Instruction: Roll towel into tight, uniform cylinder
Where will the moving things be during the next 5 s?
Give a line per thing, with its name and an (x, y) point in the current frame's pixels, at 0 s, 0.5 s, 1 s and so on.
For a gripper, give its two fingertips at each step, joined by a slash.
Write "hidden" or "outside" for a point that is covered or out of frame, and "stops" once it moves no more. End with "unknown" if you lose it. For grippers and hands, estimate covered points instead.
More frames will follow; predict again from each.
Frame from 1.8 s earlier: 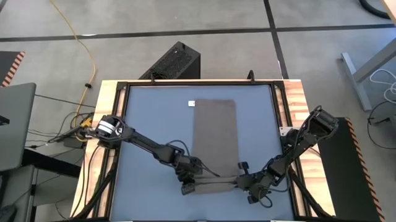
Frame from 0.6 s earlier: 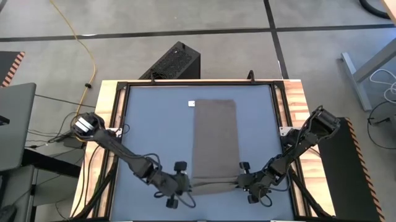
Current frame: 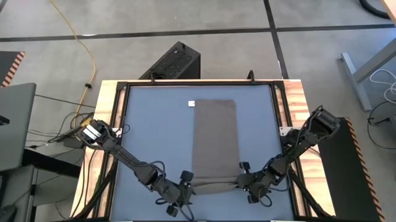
robot's left gripper: (196, 196)/(193, 203) (198, 193)/(194, 200) (196, 188)/(193, 196) (195, 188)/(192, 195) (193, 187)/(193, 190) (191, 195)/(191, 195) (190, 184)/(190, 184) (185, 181)/(185, 182) (201, 190)/(200, 193) (206, 187)/(206, 187) (206, 184)/(206, 184)

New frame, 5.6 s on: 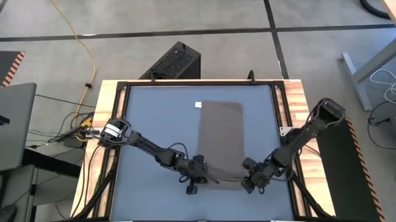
gray towel: (221, 146) (221, 145) (221, 144) (221, 144) (221, 143) (222, 145) (224, 146) (225, 147) (226, 147) (226, 150) (226, 155)
robot's left gripper: (204, 179)/(204, 179) (202, 177)/(202, 177) (202, 178)/(202, 178) (202, 179)/(202, 179) (203, 180)/(203, 180) (203, 178)/(203, 178) (205, 181)/(205, 181) (207, 184)/(204, 191) (207, 180)/(204, 190) (205, 186)/(205, 187) (198, 191)/(198, 191)
robot's right gripper: (241, 186)/(245, 182) (242, 195)/(240, 187) (238, 196)/(236, 189) (236, 190)/(234, 182) (234, 185)/(234, 178) (240, 187)/(240, 180) (242, 188)/(242, 186) (242, 187)/(242, 185) (242, 187)/(242, 185) (245, 190)/(245, 188) (244, 199)/(245, 197)

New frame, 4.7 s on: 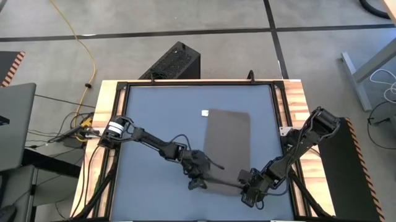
robot's left gripper: (203, 189)/(202, 190) (198, 190)/(199, 191) (199, 181)/(199, 183) (193, 182)/(193, 184) (195, 182)/(195, 184) (191, 173)/(190, 182) (216, 186)/(214, 194) (212, 183)/(212, 185) stops

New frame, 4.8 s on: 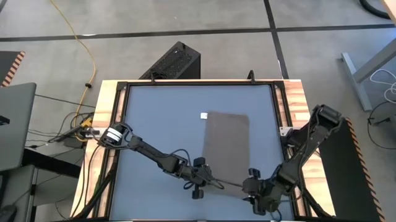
gray towel: (226, 155) (226, 155) (224, 156) (222, 158) (224, 164) (225, 164) (225, 163) (225, 162) (224, 162) stops
robot's left gripper: (211, 183)/(211, 183) (211, 183)/(211, 183) (210, 185)/(210, 185) (208, 189)/(208, 189) (211, 185)/(210, 188) (210, 198)/(207, 206) (213, 192)/(211, 204) (211, 190)/(209, 202) (210, 196)/(210, 197) (208, 199)/(208, 200) (207, 196)/(207, 197)
robot's right gripper: (243, 201)/(242, 192) (240, 199)/(240, 189) (238, 199)/(238, 190) (237, 193)/(237, 184) (240, 197)/(240, 194) (242, 201)/(242, 199) (241, 199)/(241, 197) (241, 199)/(241, 197) (242, 199)/(242, 196) (249, 201)/(250, 194) (246, 204)/(243, 195)

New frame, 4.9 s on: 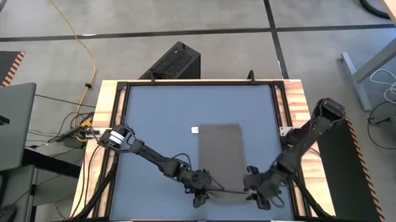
gray towel: (222, 164) (222, 164) (220, 164) (217, 164) (214, 165) (213, 164) (211, 162) (210, 160) stops
robot's left gripper: (207, 197)/(207, 197) (206, 196)/(206, 197) (205, 197)/(206, 197) (203, 201)/(203, 203) (198, 204)/(198, 206) (206, 196)/(205, 198) (198, 194)/(197, 199) (200, 190)/(199, 197) (205, 184)/(205, 191) (211, 185)/(211, 191) (205, 182)/(206, 188)
robot's right gripper: (247, 200)/(245, 192) (241, 202)/(240, 194) (237, 200)/(237, 193) (237, 201)/(237, 200) (237, 201)/(236, 200) (234, 188)/(234, 186) (231, 185)/(231, 184) (229, 183)/(228, 182) stops

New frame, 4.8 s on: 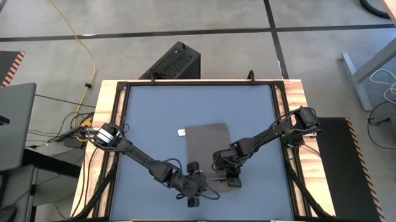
gray towel: (210, 159) (209, 158) (209, 158) (209, 158) (208, 158) (205, 159) (206, 164) (200, 159) stops
robot's left gripper: (207, 184)/(207, 189) (203, 182)/(204, 188) (202, 183)/(203, 188) (202, 182)/(203, 187) (202, 182)/(203, 187) (201, 187)/(201, 192) (198, 190)/(198, 193) (203, 193)/(203, 198) (202, 184)/(203, 195) (203, 186)/(204, 194) (196, 180)/(197, 187)
robot's right gripper: (229, 183)/(229, 182) (227, 183)/(227, 180) (231, 179)/(230, 173) (234, 188)/(231, 179) (231, 190)/(230, 181) (232, 186)/(231, 182) (232, 191)/(232, 189) (226, 181)/(226, 179) (226, 180)/(226, 178) stops

